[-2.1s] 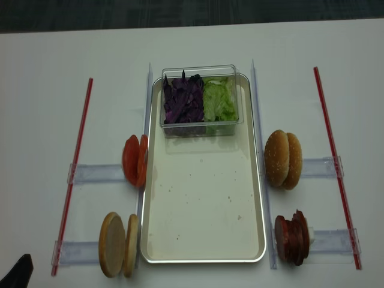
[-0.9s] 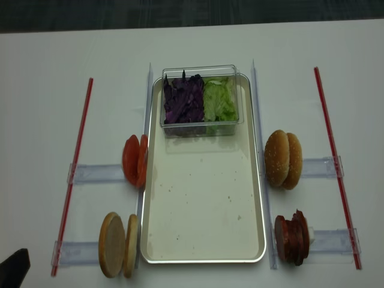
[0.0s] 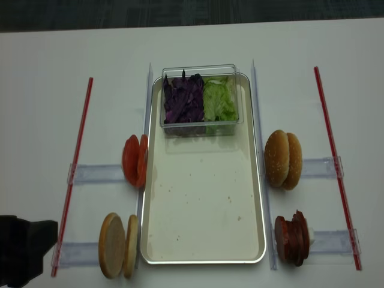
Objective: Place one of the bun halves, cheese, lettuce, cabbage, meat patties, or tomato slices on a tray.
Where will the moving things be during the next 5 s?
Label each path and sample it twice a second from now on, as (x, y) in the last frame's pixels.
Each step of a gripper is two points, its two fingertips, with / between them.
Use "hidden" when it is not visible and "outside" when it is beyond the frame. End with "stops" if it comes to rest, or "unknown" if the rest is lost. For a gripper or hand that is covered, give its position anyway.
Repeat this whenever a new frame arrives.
black robot gripper: (56, 224)/(41, 269) (74, 223)/(49, 257) (86, 227)/(63, 246) (91, 226)/(72, 245) (96, 226)/(82, 244) (102, 226)/(91, 243) (122, 234)/(109, 253) (145, 233)/(127, 249) (150, 244)/(122, 251) (149, 240)/(122, 243) (144, 241)/(123, 242)

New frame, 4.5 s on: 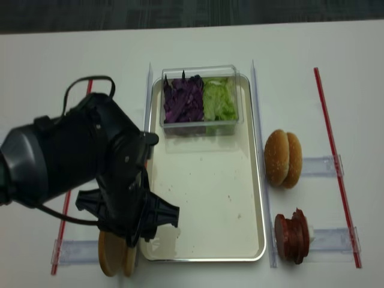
plain bun half: (131, 246) (129, 246) (128, 246) (126, 247) (125, 249) (136, 219) (145, 201) (163, 194) (185, 189) (207, 190) (213, 194)
black robot gripper: (149, 240)/(122, 243) (144, 241)/(123, 242) (138, 243)/(124, 242) (134, 245)/(123, 242) (133, 247)/(122, 244) (139, 220)/(129, 221) (147, 196)/(138, 199) (162, 189)/(153, 191) (180, 182)/(173, 187) (198, 184)/(193, 189) (204, 189)/(199, 194)

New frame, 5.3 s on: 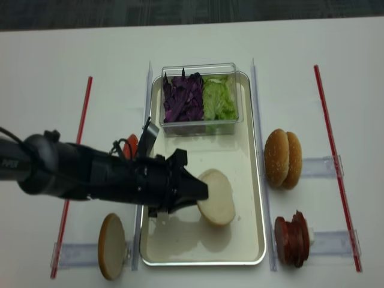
plain bun half: (216, 197) (217, 193) (209, 202) (207, 204) (205, 206) stops
black robot gripper: (208, 191)/(202, 197) (209, 187)/(204, 194) (203, 195)/(198, 201) (206, 192)/(193, 203) (205, 194)/(187, 205) (199, 193)/(180, 202) (191, 193)/(170, 198) (175, 203)/(151, 205) (151, 207)/(124, 204) (128, 203)/(100, 196) (111, 197)/(82, 188)

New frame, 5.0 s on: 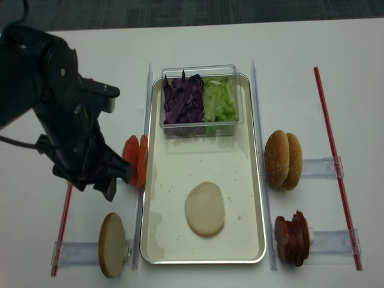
black robot gripper: (111, 197)/(82, 188) (84, 178)/(54, 175) (69, 184)/(42, 190) (53, 189)/(30, 206) (39, 200)/(18, 231) (35, 234)/(34, 264) (33, 254)/(35, 266) (31, 255)/(33, 265) (28, 256)/(30, 264) stops

